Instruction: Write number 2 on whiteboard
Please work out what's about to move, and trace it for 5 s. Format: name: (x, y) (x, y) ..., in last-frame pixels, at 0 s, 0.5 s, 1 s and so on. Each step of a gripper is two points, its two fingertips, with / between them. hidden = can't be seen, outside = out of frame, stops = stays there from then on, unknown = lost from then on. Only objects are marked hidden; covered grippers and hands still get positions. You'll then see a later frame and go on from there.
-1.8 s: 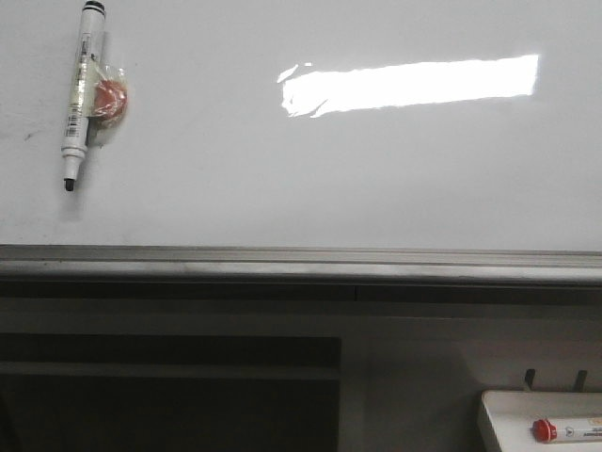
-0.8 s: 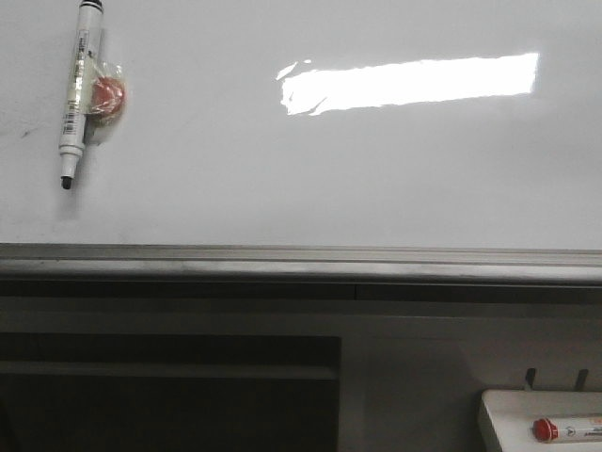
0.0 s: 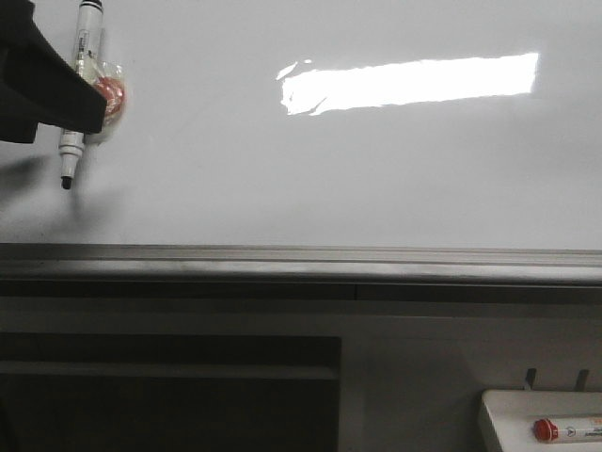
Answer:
black marker with taped red magnet: (85, 96) (81, 96) hidden hidden hidden hidden hidden hidden (204, 25) (210, 54) (216, 83)
black robot gripper: (102, 117)/(32, 134) (82, 73)/(97, 158) outside outside outside outside outside outside (204, 10)/(225, 7) (208, 39)/(233, 34) (213, 68)/(240, 61)

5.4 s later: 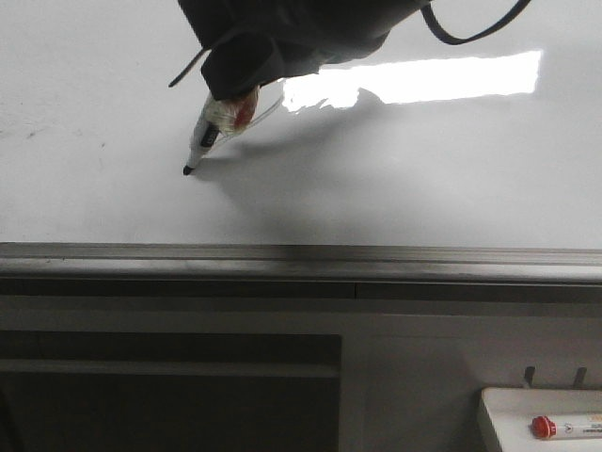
black marker with taped red magnet: (221, 106) (376, 77) (515, 51) hidden hidden hidden hidden hidden hidden (94, 21) (95, 23)
black robot gripper: (216, 91)/(246, 83) (374, 58)/(401, 56) (515, 28)/(540, 32) outside outside outside outside outside outside (123, 39)/(88, 36) (132, 38)/(90, 36)

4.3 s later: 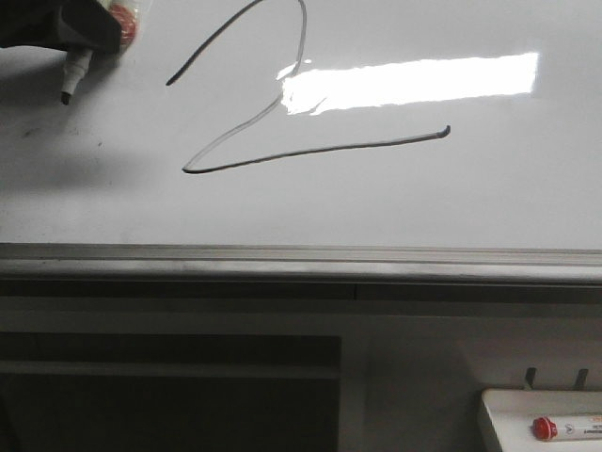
black robot gripper: (118, 40)/(87, 36) (132, 38)/(90, 36) outside outside outside outside outside outside outside outside outside

